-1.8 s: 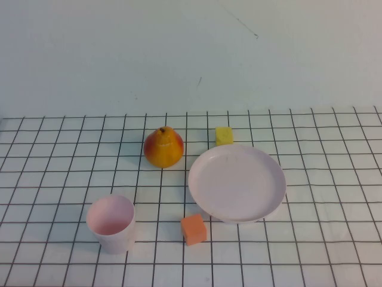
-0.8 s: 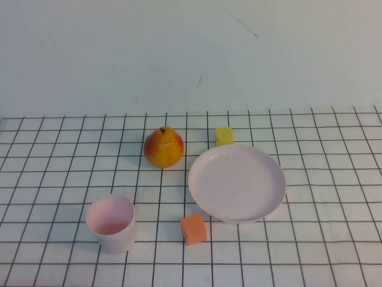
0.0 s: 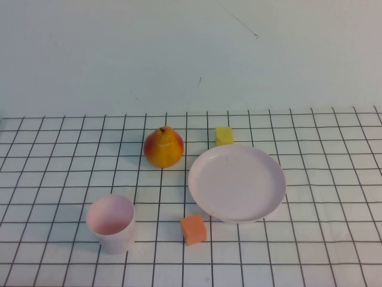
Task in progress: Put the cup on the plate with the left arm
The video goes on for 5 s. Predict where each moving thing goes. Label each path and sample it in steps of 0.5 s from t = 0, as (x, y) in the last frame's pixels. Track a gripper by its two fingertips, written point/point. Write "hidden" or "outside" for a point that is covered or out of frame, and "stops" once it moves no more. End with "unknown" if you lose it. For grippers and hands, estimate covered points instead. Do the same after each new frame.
pink cup: (112, 224) (112, 224) (112, 224) (112, 224) (112, 224) (112, 224) (112, 224) (112, 224) (119, 220) (164, 188) (218, 159)
robot's left gripper: outside outside outside outside outside outside (30, 159)/(45, 158) (70, 193)/(94, 193) (96, 218)/(112, 221) (147, 190)/(148, 190) (214, 146)/(215, 146)

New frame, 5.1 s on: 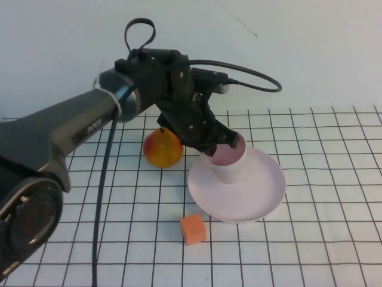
robot's left gripper: (213, 151)/(213, 151) (209, 141)/(226, 148) (171, 42)/(172, 43) outside outside outside outside outside outside outside outside

